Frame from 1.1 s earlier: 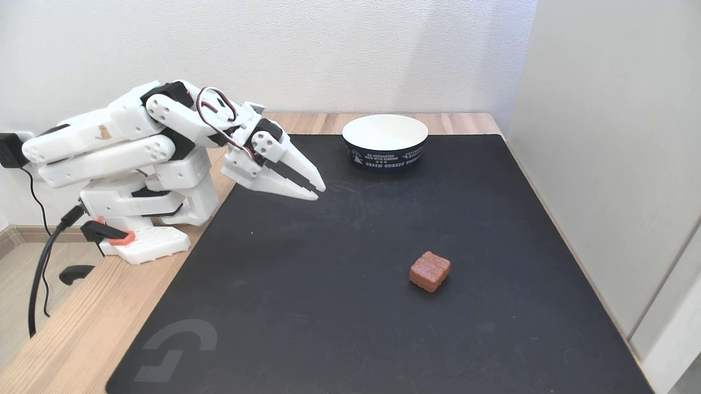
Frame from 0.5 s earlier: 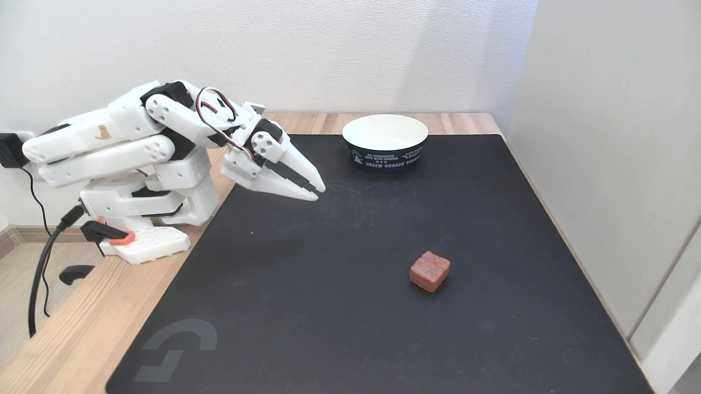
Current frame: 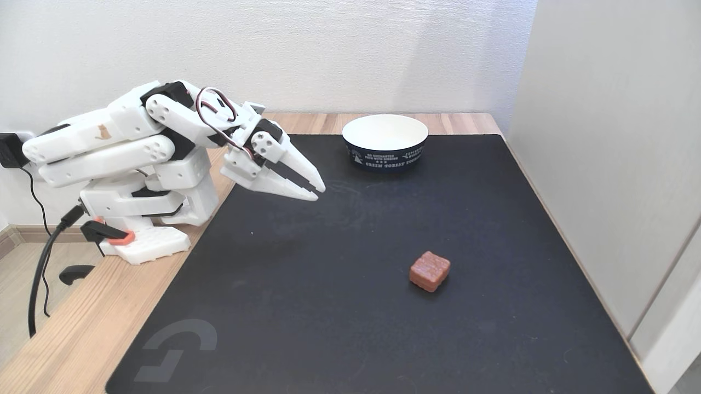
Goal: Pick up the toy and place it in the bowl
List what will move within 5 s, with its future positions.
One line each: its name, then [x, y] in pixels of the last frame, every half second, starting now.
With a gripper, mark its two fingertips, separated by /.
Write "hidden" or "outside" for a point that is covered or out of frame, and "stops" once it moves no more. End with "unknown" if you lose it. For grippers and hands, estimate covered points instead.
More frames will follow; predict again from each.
small reddish-brown toy block: [429, 271] [429, 271] [429, 271] [429, 271] [429, 271] [429, 271] [429, 271] [429, 271] [429, 271] [417, 268] [440, 134]
gripper: [320, 196]/[320, 196] [320, 196]/[320, 196] [320, 197]/[347, 162] [308, 184]/[332, 164] [315, 169]/[341, 171] [371, 209]/[413, 231] [394, 279]/[440, 313] [408, 272]/[456, 301] [412, 268]/[457, 293] [412, 271]/[418, 274] [466, 130]/[472, 129]

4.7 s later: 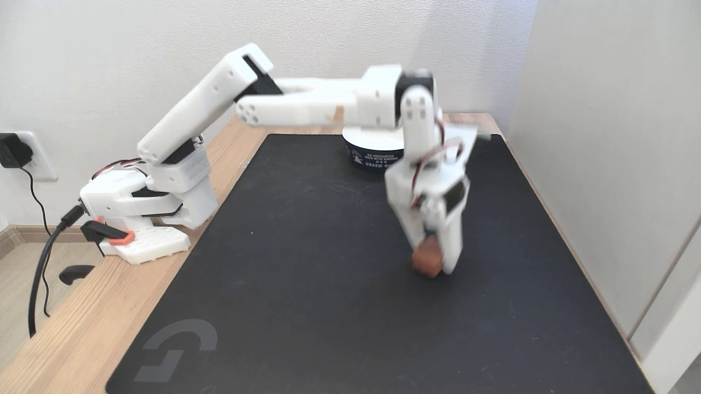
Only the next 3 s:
small reddish-brown toy block: [428, 257] [448, 51] [376, 66] [391, 112] [399, 140] [395, 140] [392, 140]
gripper: [430, 254]/[435, 256] [452, 64]/[457, 60] [377, 66]/[380, 63] [355, 104]/[360, 99] [360, 107]/[370, 99] [358, 145]/[358, 145] [327, 190]/[327, 190]

